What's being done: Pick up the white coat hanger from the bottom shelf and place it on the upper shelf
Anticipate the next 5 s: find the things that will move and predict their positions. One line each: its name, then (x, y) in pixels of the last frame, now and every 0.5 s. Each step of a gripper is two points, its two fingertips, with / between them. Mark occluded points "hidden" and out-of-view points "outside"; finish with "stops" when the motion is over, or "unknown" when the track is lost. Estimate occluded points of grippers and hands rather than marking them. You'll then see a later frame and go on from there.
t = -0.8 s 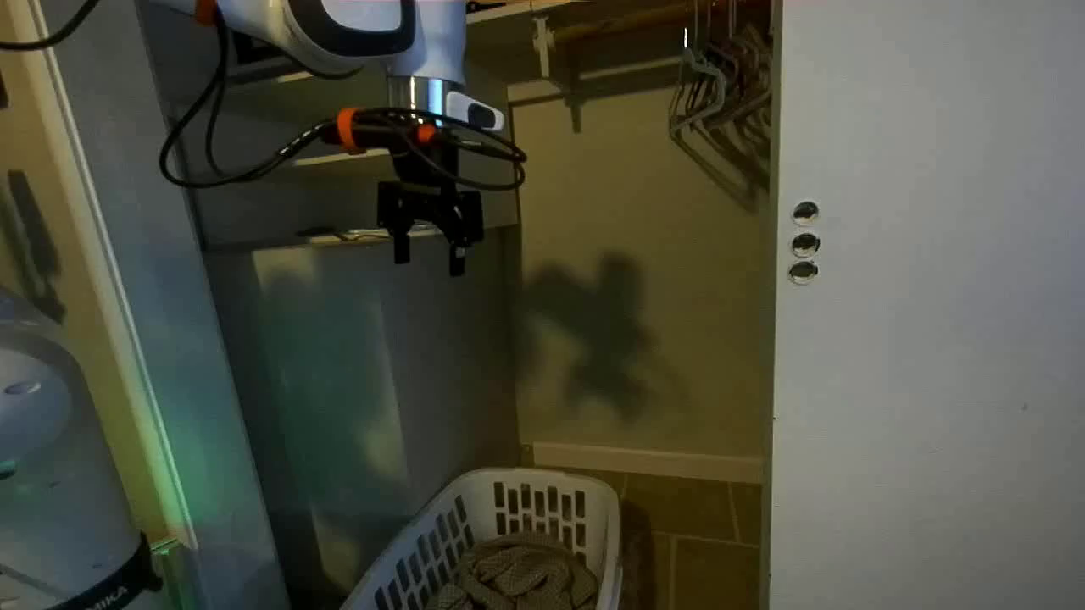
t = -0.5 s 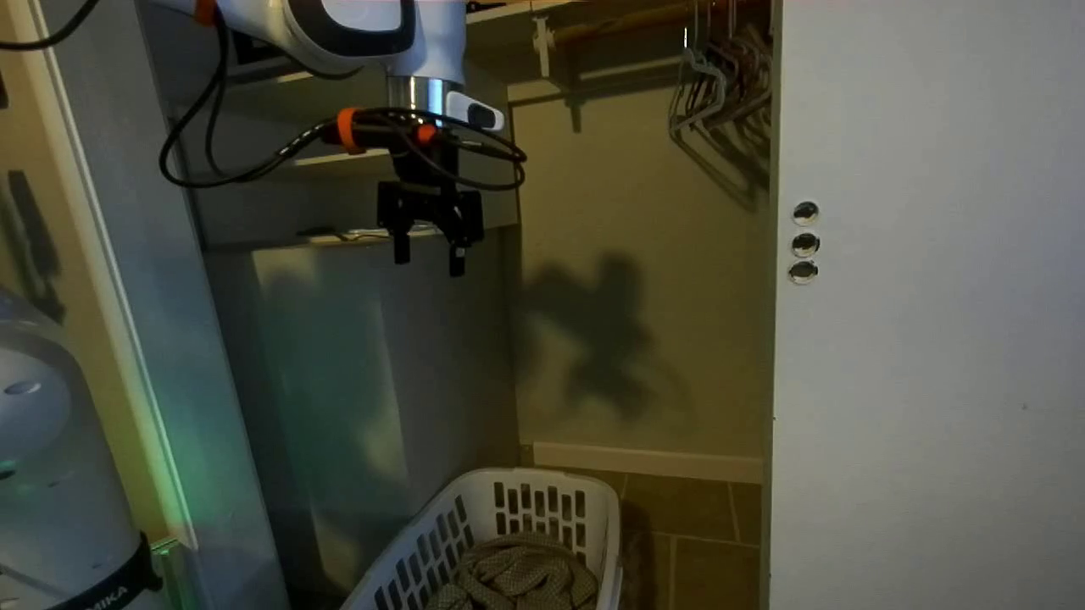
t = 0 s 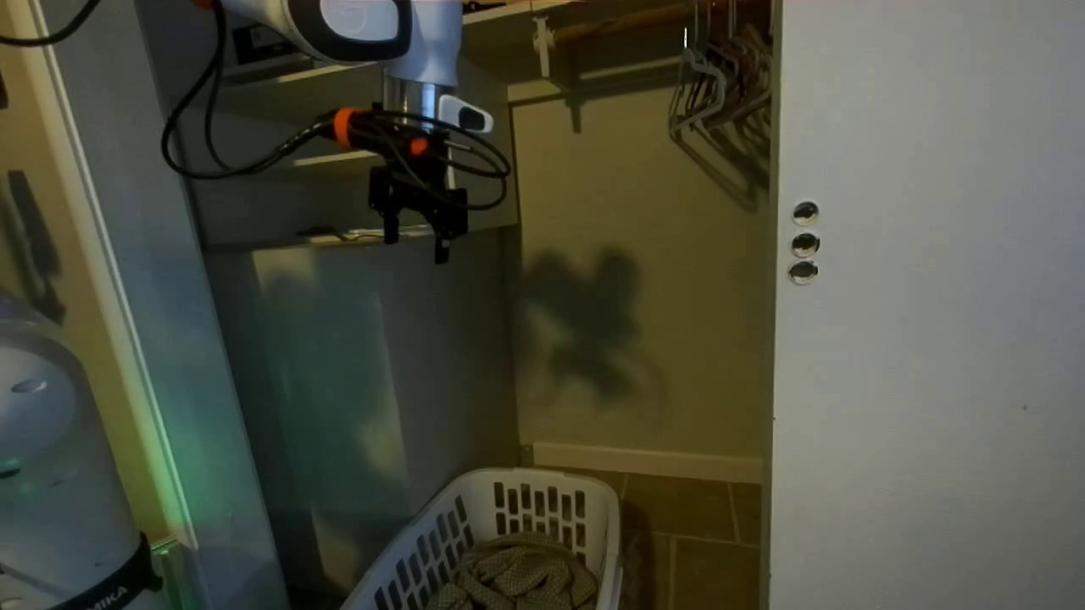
white coat hanger: (383, 232) (383, 232) (383, 232) (383, 232) (383, 232) (383, 232) (383, 232) (374, 224) (363, 215) (352, 206) (329, 202)
gripper: (440, 262)/(394, 244) (407, 208)/(368, 180) (406, 212)/(371, 183) (407, 222)/(382, 184) (415, 238)/(400, 197) (410, 236)/(403, 210) (406, 230)/(405, 226) (404, 217)/(403, 213) (403, 204)/(402, 200) (382, 214)/(382, 209) (356, 227)/(355, 222)

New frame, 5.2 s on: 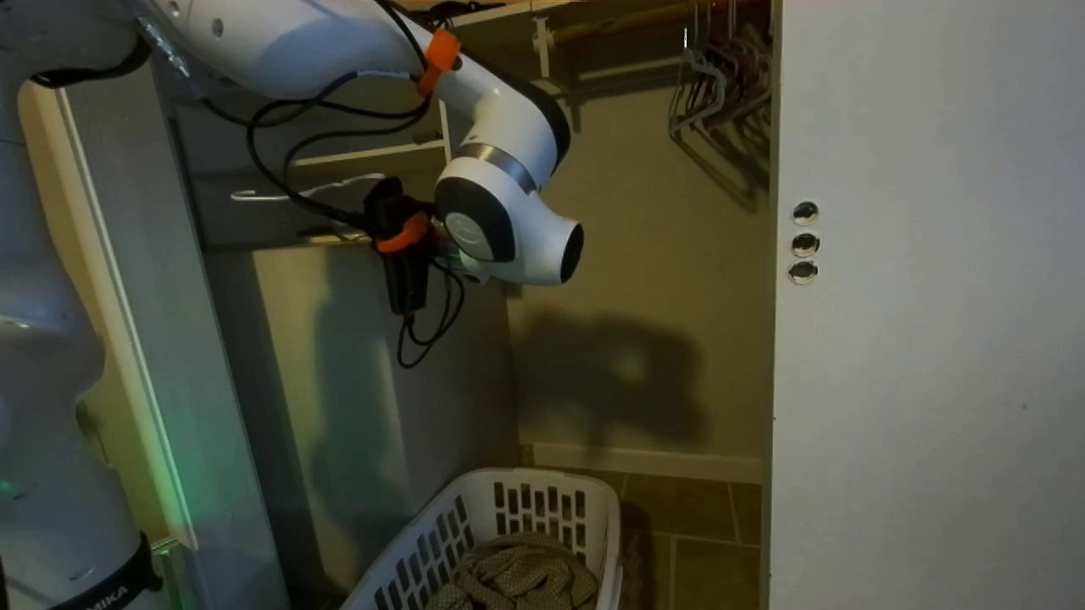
white coat hanger: (322, 198) (309, 186) (314, 158) (324, 133) (325, 129) (335, 134) (348, 141) (359, 148) stops
gripper: (351, 224)/(350, 220) (342, 216)/(340, 211) (340, 194)/(339, 190) (349, 155)/(347, 151) (347, 135)/(346, 130) (353, 127)/(353, 123) (365, 134)/(364, 130) (377, 143)/(376, 139) (384, 144)/(384, 140) (389, 153)/(387, 136) (398, 162)/(393, 124)

